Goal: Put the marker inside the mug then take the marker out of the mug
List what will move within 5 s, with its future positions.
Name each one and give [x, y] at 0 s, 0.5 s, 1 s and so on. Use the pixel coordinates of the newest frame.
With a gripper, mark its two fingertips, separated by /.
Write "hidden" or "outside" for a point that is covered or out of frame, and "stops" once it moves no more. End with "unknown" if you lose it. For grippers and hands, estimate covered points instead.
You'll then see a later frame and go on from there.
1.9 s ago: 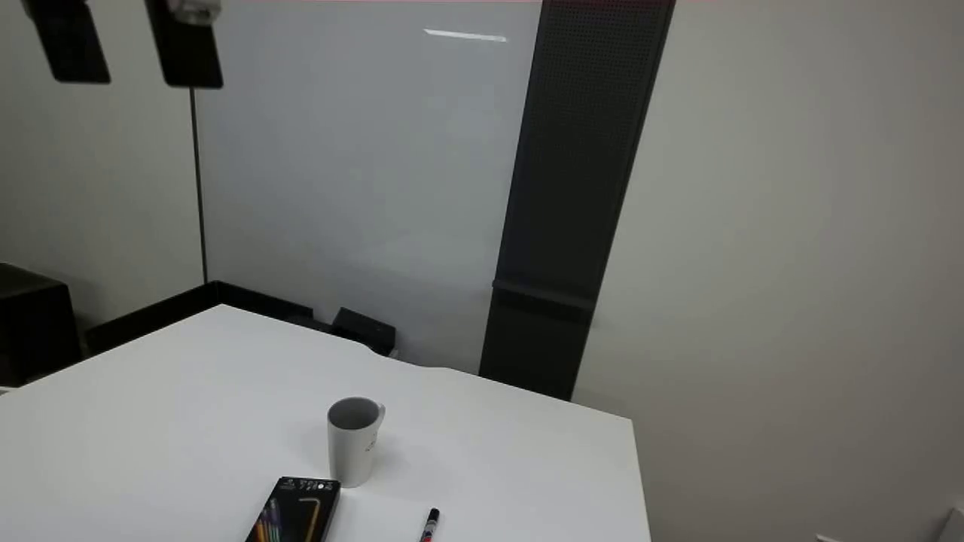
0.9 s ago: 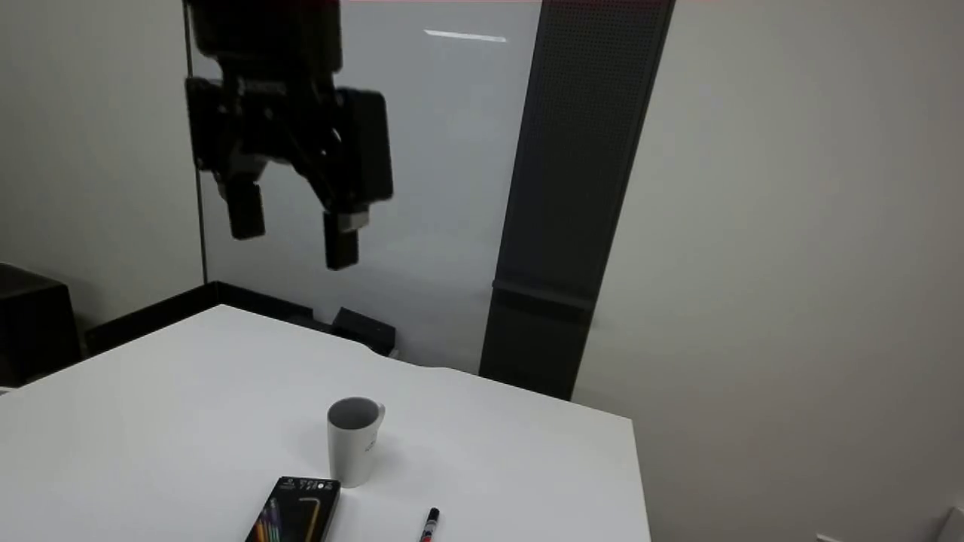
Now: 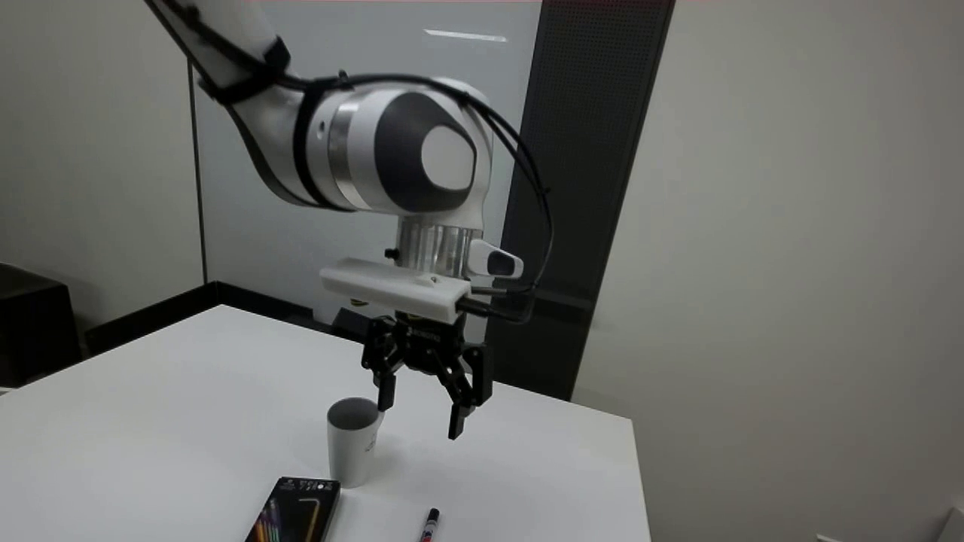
black and white marker: [426, 538] [426, 538] [426, 538] [426, 538] [426, 538] hidden hidden hidden hidden hidden [464, 525]
gripper: [455, 432]/[390, 408] [469, 487]/[410, 465] [467, 498]/[409, 476] outside/[389, 534] outside/[395, 540] outside outside outside/[380, 540] outside outside [471, 537]/[456, 528]

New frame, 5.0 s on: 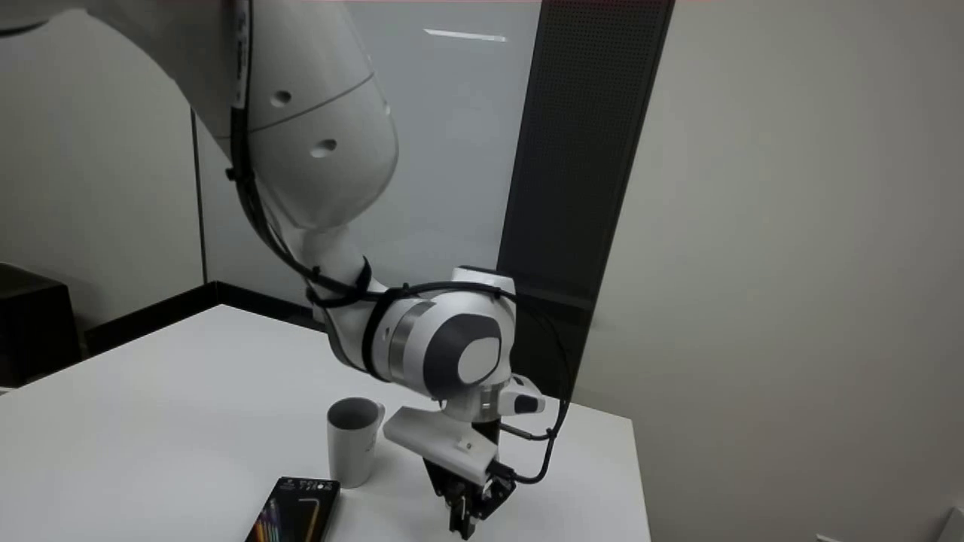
black and white marker: [464, 525] [443, 417] [405, 364] [370, 356] [352, 351] [352, 367] [353, 388] [355, 411] [353, 427] stops
gripper: [471, 537]/[456, 528] [437, 422]/[425, 412] [396, 368]/[390, 356] [354, 356]/[354, 343] [337, 343]/[342, 332] [341, 359]/[349, 350] [333, 378]/[343, 367] [328, 386]/[341, 359] [348, 411]/[347, 378] [379, 436]/[361, 409] [399, 403]/[372, 391]

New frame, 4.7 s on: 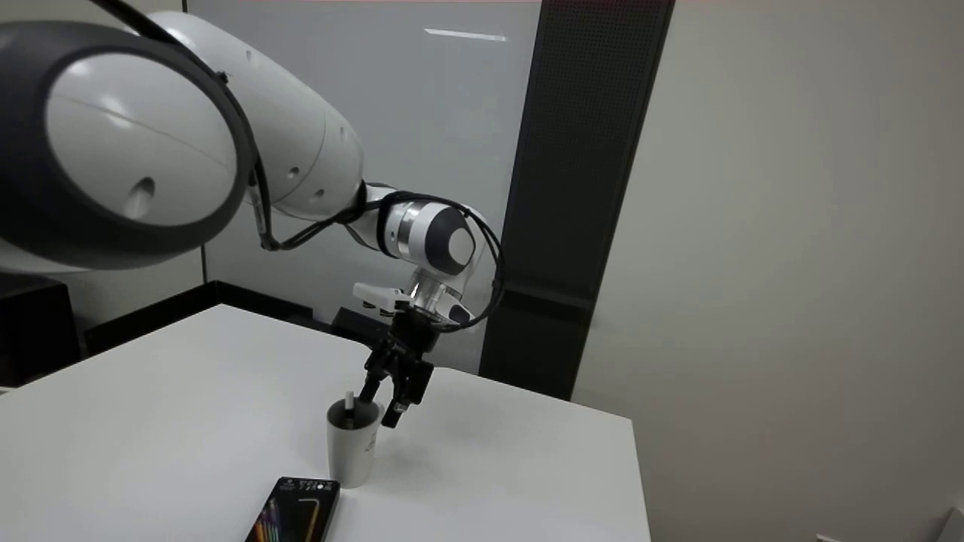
gripper: [387, 427]/[365, 405] [409, 393]/[380, 385] [423, 372]/[393, 369] [392, 375]/[362, 372] [370, 387]/[342, 382] [359, 403]/[334, 392] [365, 407]/[340, 393] [364, 410]/[344, 399] [355, 412]/[346, 406] [357, 408]/[349, 403] [356, 370]/[348, 366]

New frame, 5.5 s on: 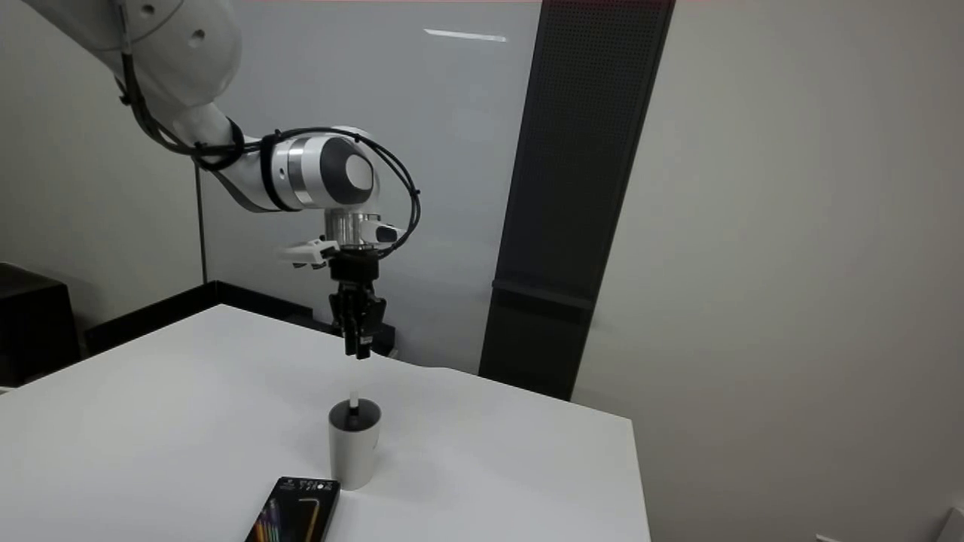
black and white marker: [354, 428] [354, 428] [354, 428] [355, 428] [355, 428] [356, 428] [357, 428] [364, 431] [369, 414] [368, 364] [353, 343]
gripper: [364, 357]/[352, 353] [386, 375]/[361, 365] [384, 394]/[356, 380] [376, 402]/[352, 390] [368, 405]/[357, 399] [370, 405]/[357, 398] [381, 402]/[358, 390] [376, 404]/[366, 399] [374, 399]/[366, 395] [378, 322]/[369, 319] [364, 304]/[353, 300]

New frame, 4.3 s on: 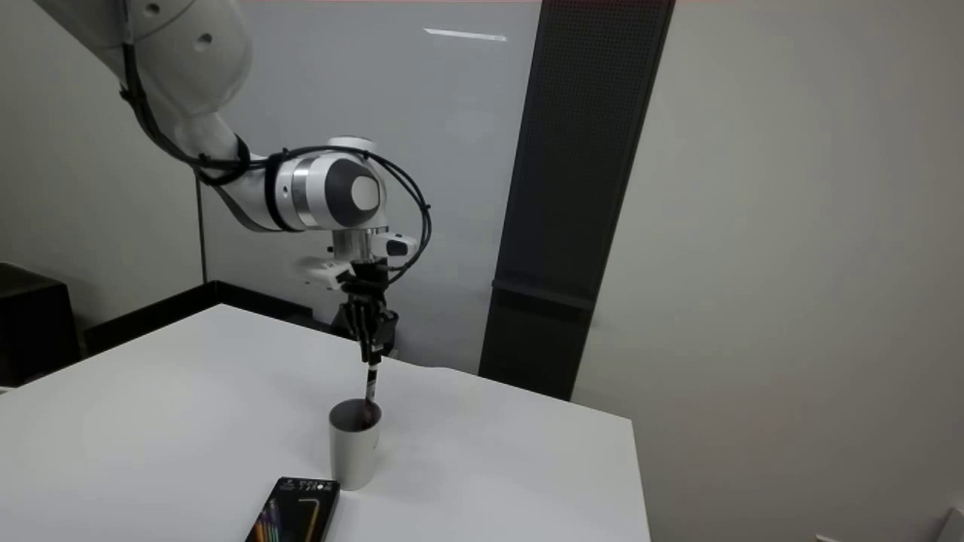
black and white marker: [371, 390] [364, 335] [332, 380] [307, 446] [306, 484] [310, 516] [319, 510] [325, 502] [368, 505] [400, 518] [414, 530]
flat black box: [291, 522] [291, 522] [291, 522] [291, 522] [291, 522] [291, 522] [264, 528] [246, 537] stops
gripper: [376, 365]/[368, 361] [375, 291]/[366, 289] [352, 342]/[340, 338] [334, 402]/[320, 397] [331, 451]/[317, 446] [330, 483]/[315, 479] [339, 465]/[324, 464] [339, 453]/[323, 453] [383, 457]/[368, 457] [424, 470]/[402, 469] [454, 429]/[411, 427]

